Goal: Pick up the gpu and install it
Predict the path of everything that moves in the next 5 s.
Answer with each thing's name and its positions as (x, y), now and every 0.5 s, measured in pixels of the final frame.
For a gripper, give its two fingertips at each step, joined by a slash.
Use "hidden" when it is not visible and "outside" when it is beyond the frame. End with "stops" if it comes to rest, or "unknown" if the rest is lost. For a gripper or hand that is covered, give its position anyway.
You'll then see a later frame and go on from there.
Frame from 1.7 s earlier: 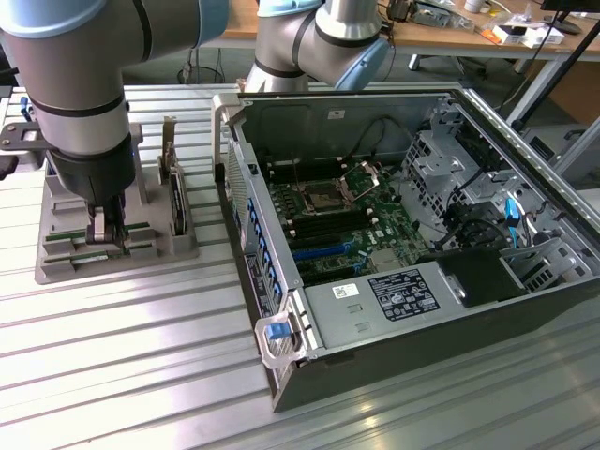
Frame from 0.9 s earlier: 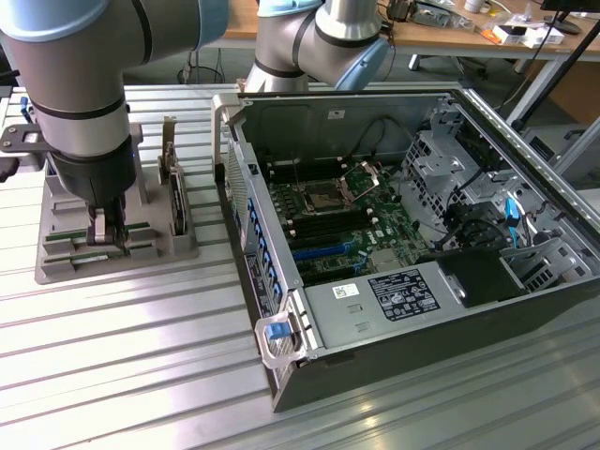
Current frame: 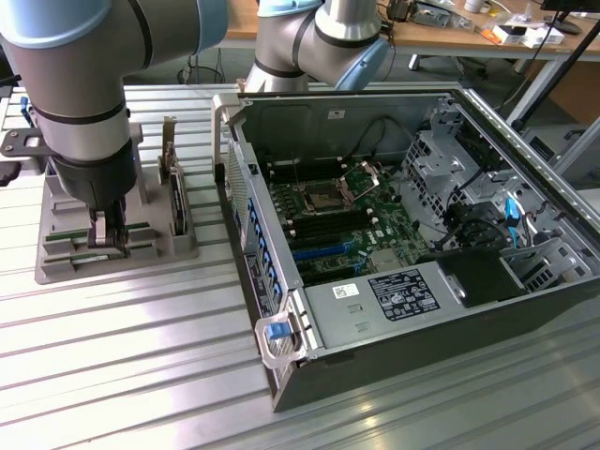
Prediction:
gripper: (118, 242)/(118, 255) (117, 243)/(117, 255) (115, 239)/(115, 251) (107, 242)/(107, 254) (107, 243)/(107, 255) (107, 247)/(107, 251) (107, 248)/(107, 249) (107, 248)/(107, 249) (106, 246)/(106, 247) (105, 243)/(105, 244) (103, 238)/(103, 239)

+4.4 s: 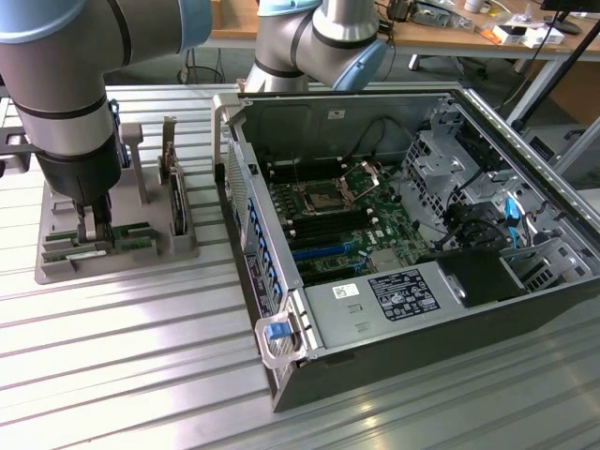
green RAM stick: (97, 250) (96, 247) (95, 244) (94, 240) (92, 237) (90, 232) (88, 226) (86, 222) (84, 218) (81, 213) (79, 209)
gripper: (105, 243)/(105, 244) (104, 239)/(104, 240) (102, 235)/(102, 236) (101, 230)/(101, 231) (99, 227)/(99, 228) (98, 222)/(98, 223) (96, 217)/(96, 218) (94, 212)/(94, 213) (92, 207)/(92, 208) (91, 202)/(91, 203) (89, 197)/(89, 199)

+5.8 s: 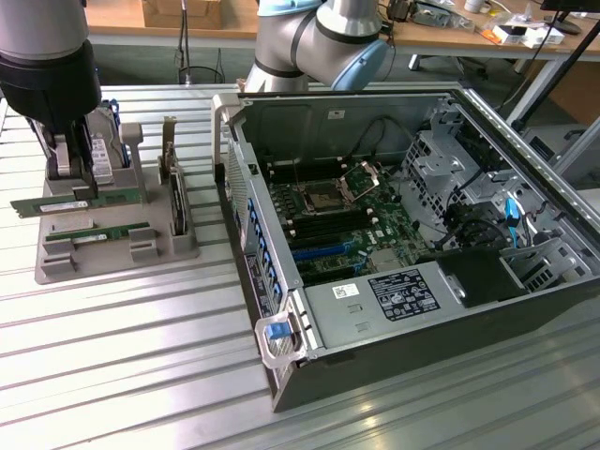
green RAM stick: (77, 202) (75, 199) (74, 195) (73, 193) (71, 188) (70, 184) (68, 179) (67, 175) (65, 171) (64, 167) (62, 161)
gripper: (87, 192)/(87, 194) (86, 188)/(86, 189) (85, 185)/(85, 186) (83, 182)/(83, 183) (82, 178)/(82, 179) (80, 172)/(80, 173) (78, 167)/(78, 169) (76, 162)/(76, 163) (75, 158)/(75, 160) (73, 153)/(73, 154) (71, 148)/(71, 150)

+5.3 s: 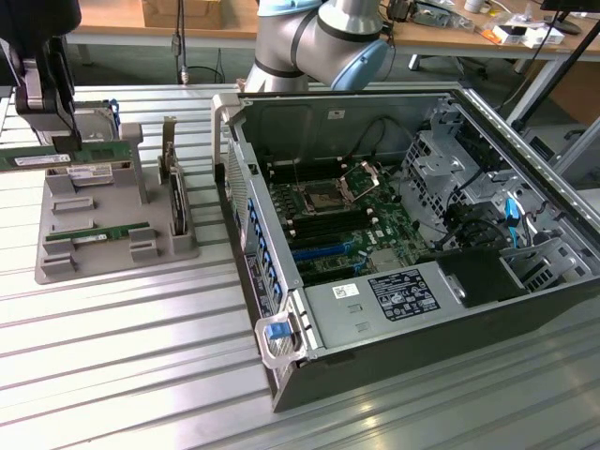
green RAM stick: (61, 157) (58, 147) (55, 139) (53, 133) (51, 127) (49, 122) (48, 118) (46, 113) (44, 109) (43, 105) (41, 100)
gripper: (70, 144)/(70, 145) (66, 134)/(66, 135) (64, 127)/(64, 128) (61, 120)/(61, 122) (60, 116)/(60, 117) (57, 109)/(57, 111) (56, 105)/(56, 107) (54, 100)/(54, 101) (52, 96)/(52, 97) (50, 90)/(50, 92) (48, 85)/(48, 86)

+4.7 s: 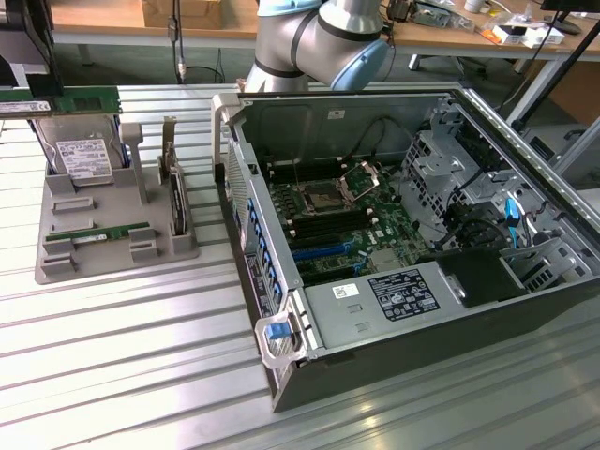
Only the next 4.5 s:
green RAM stick: (42, 103) (41, 97) (39, 93) (37, 89) (44, 89) (50, 90) (56, 90) (62, 90) (69, 91) (75, 91)
gripper: (50, 88)/(49, 89) (48, 83)/(48, 85) (46, 78)/(46, 79) (45, 75)/(45, 77) (49, 75)/(49, 77) (59, 76)/(59, 77) (66, 76)/(66, 77) (74, 76)/(74, 77) (81, 76)/(81, 77) (88, 76)/(88, 77)

